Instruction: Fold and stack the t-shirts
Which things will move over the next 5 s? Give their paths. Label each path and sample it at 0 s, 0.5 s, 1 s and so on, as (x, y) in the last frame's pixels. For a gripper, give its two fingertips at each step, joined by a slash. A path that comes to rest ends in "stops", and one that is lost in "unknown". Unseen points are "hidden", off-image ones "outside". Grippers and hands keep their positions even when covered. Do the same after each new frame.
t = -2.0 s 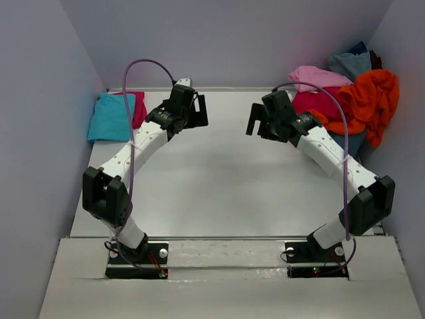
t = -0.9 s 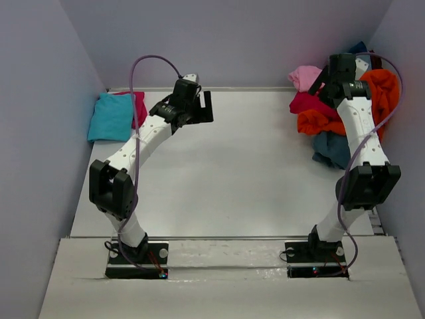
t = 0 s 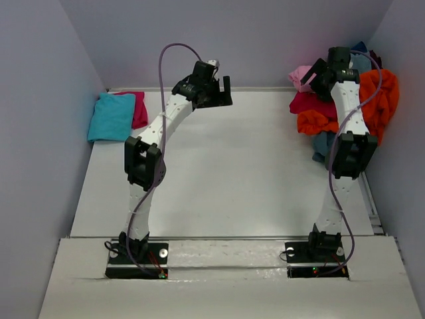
pink t-shirt: (317, 79) (317, 79) (317, 79) (317, 79) (315, 80) (305, 83) (294, 87) (276, 114) (258, 141) (250, 160) (257, 163)
robot's left gripper: (212, 105)/(232, 103) (213, 111)/(232, 109) (212, 113)/(231, 112) (210, 117)/(229, 116) (210, 119)/(228, 118) (206, 118)/(225, 117) (202, 122)/(222, 121) (199, 122)/(219, 121) (189, 119)/(209, 117) (172, 112)/(193, 107) (173, 112)/(193, 108)
robot's right gripper: (305, 84)/(319, 96) (305, 78)/(317, 89) (307, 77)/(320, 88) (312, 77)/(323, 88) (314, 87)/(314, 87) (310, 83)/(311, 83) (298, 72)/(299, 73) (298, 95)/(298, 96) (254, 129)/(255, 129) (244, 156)/(259, 157) (235, 165)/(249, 165)

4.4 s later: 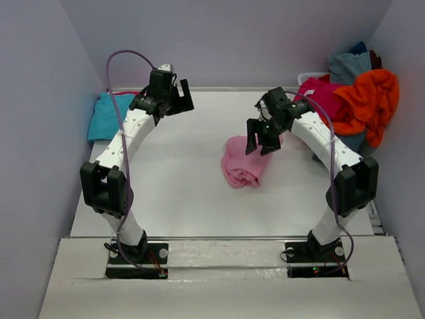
pink t-shirt: (248, 159) (255, 163) (263, 166) (265, 167) (264, 167) (263, 166) (239, 129) (254, 152) (255, 154) (252, 132) (253, 109)
robot's left gripper: (171, 110)/(192, 106) (173, 112)/(193, 108) (173, 112)/(194, 108) (175, 116)/(195, 111) (176, 116)/(196, 111) (176, 116)/(196, 112) (177, 120)/(196, 115) (184, 119)/(205, 116) (190, 123)/(211, 120) (185, 101)/(207, 98) (176, 94)/(200, 90)
robot's right gripper: (246, 153)/(260, 154) (238, 162)/(252, 162) (230, 157)/(243, 157) (239, 155)/(252, 155) (243, 156)/(253, 156) (246, 158)/(246, 158) (254, 108)/(254, 108) (265, 111)/(265, 111) (268, 109)/(268, 109) (264, 66)/(264, 66) (279, 41)/(279, 41)

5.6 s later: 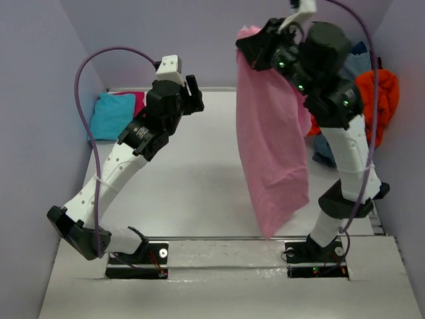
pink t-shirt: (273, 132) (252, 161) (245, 172) (244, 175) (244, 174) (244, 173) (244, 173) (244, 173) (243, 173) (243, 171) (246, 165)
robot's left gripper: (181, 94)/(200, 92) (181, 98)/(200, 96) (183, 106)/(201, 104) (178, 112)/(196, 109) (169, 122)/(185, 118) (168, 126)/(183, 120) (169, 126)/(184, 120) (169, 126)/(184, 120) (167, 123)/(182, 117) (171, 123)/(185, 117) (191, 134)/(203, 131)
robot's right gripper: (237, 39)/(237, 39) (227, 93)/(227, 93) (239, 121)/(239, 121) (241, 141)/(260, 141) (225, 167)/(241, 166) (207, 186)/(220, 183) (206, 188)/(218, 185) (213, 185)/(213, 185) (206, 160)/(206, 160) (219, 123)/(219, 123) (250, 85)/(250, 85)

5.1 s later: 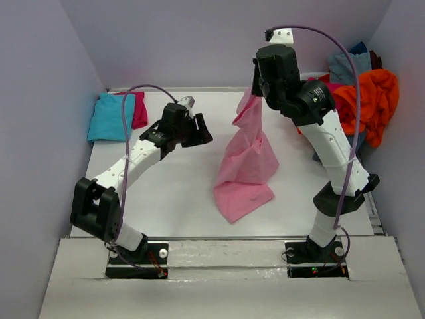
pink t-shirt: (246, 163) (253, 158) (266, 141) (268, 144) (269, 146) (272, 147) (275, 151) (276, 152) (274, 151) (261, 143) (245, 141)
robot's left gripper: (200, 140)/(212, 138) (218, 152)/(228, 151) (231, 170)/(240, 169) (245, 184)/(250, 184) (244, 182)/(253, 183) (241, 180)/(251, 182) (240, 179)/(250, 181) (242, 180)/(251, 181) (247, 177)/(248, 177) (226, 143)/(226, 143) (182, 123)/(182, 123)
robot's right gripper: (262, 76)/(262, 76) (278, 63)/(278, 63) (305, 63)/(305, 63) (302, 71)/(302, 71) (306, 72)/(306, 72) (317, 77)/(317, 77) (325, 80)/(325, 80) (328, 81)/(328, 81) (323, 84)/(323, 84) (316, 85)/(316, 85) (310, 85)/(310, 85)

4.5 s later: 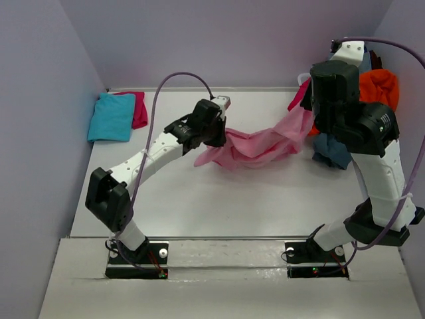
pink t-shirt: (260, 143) (245, 141) (230, 140) (236, 136) (237, 117) (238, 106) (238, 107) (230, 131) (220, 153) (220, 148) (220, 142)
robot's left gripper: (224, 140)/(224, 140) (179, 122)/(179, 122) (159, 130)/(159, 130) (150, 125)/(150, 125) (148, 109)/(148, 109) (131, 88)/(131, 88) (120, 87)/(120, 87) (162, 101)/(162, 101) (175, 132)/(175, 132) (176, 119)/(176, 119) (165, 113)/(185, 107)
robot's right gripper: (315, 85)/(315, 85) (310, 85)/(310, 85) (305, 95)/(305, 95) (326, 86)/(326, 86) (333, 55)/(333, 55) (367, 35)/(367, 35) (376, 28)/(376, 28) (293, 50)/(293, 50) (256, 107)/(256, 107) (258, 88)/(258, 88) (250, 94)/(264, 97)

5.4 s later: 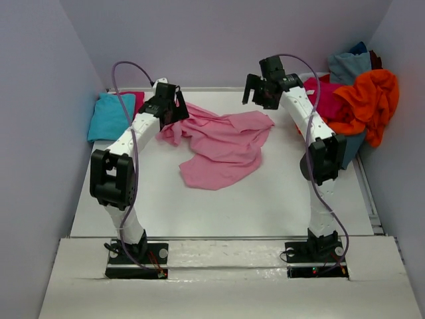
pink t-shirt: (218, 144) (218, 144) (218, 144) (218, 144) (218, 144) (217, 146) (219, 150) (220, 153) (220, 156) (221, 156) (222, 159)
robot's left gripper: (163, 121)/(183, 115) (168, 137)/(188, 132) (174, 141)/(193, 135) (175, 141)/(194, 136) (173, 142)/(190, 137) (178, 143)/(178, 143) (174, 138)/(174, 138) (169, 146)/(169, 146) stops
robot's right gripper: (243, 103)/(262, 107) (224, 145)/(235, 146) (224, 162)/(230, 162) (223, 171)/(228, 171) (225, 177)/(228, 177) (226, 181)/(227, 181) (242, 194)/(243, 194) (251, 195)/(253, 195) (229, 179)/(239, 179) (221, 184)/(229, 184) (234, 198)/(237, 198)

